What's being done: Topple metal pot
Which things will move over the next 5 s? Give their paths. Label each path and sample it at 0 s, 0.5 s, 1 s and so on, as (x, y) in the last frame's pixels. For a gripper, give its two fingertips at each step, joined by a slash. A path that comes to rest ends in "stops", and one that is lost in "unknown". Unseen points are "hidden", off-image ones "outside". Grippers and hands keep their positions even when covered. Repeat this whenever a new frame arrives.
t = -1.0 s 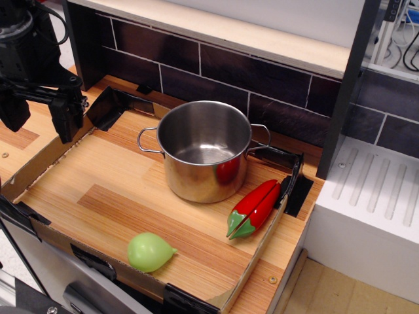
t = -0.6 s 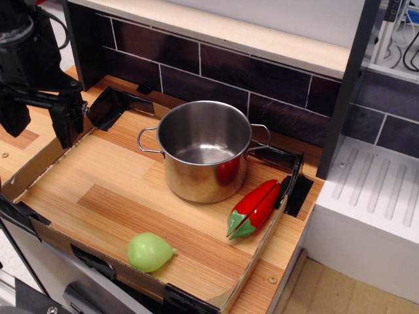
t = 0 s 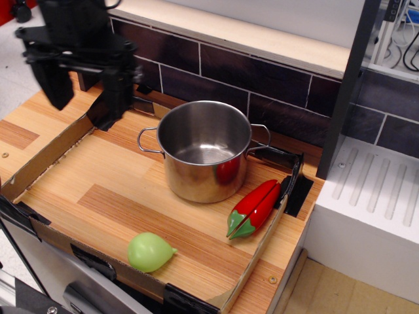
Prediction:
metal pot: (204, 151) (204, 151) (204, 151) (204, 151) (204, 151) (195, 151) (160, 152) (141, 149) (127, 156) (114, 148) (105, 143)
black gripper: (60, 109)/(115, 119) (124, 112)/(182, 121) (187, 115)/(249, 122) (215, 144)/(273, 157) (223, 155)/(263, 171) (220, 156)/(235, 165) (185, 139)/(196, 147) (159, 120)/(172, 127) (137, 118)/(156, 122) (128, 113)/(147, 119) (106, 101)/(144, 106)

